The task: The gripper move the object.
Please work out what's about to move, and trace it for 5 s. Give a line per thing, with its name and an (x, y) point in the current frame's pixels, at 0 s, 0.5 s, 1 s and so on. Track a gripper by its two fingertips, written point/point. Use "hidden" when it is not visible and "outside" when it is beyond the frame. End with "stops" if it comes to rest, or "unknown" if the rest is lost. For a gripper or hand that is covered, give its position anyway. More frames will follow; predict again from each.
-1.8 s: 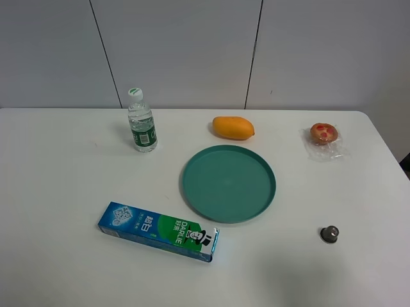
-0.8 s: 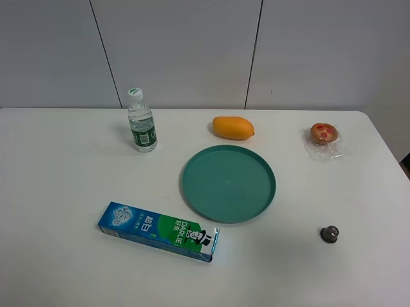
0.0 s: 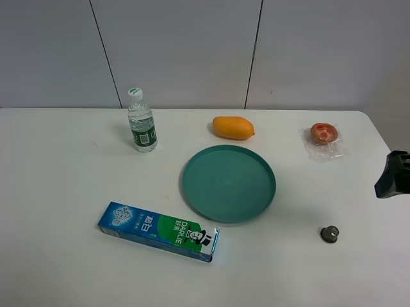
black robot gripper: (379, 197)/(409, 193) (355, 211)/(409, 207) (331, 219)/(386, 215) (325, 226)/(382, 217) (319, 233)/(379, 219) (314, 238)/(374, 223) (310, 242)/(369, 226) (309, 241)/(366, 227) (316, 245)/(358, 237) (327, 246)/(345, 242) (286, 175)/(300, 169)

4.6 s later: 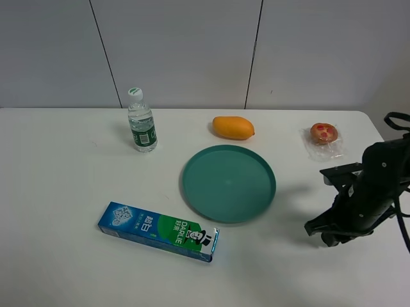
black robot gripper: (329, 246)/(343, 242) (273, 160)/(286, 153) (171, 143)/(183, 135) (149, 177)/(160, 168) (149, 192)/(160, 182) (149, 198)/(158, 189) (148, 202)/(158, 192) (141, 208)/(163, 179) (138, 149)/(176, 123) (135, 81)/(190, 63) (278, 86)/(336, 79)

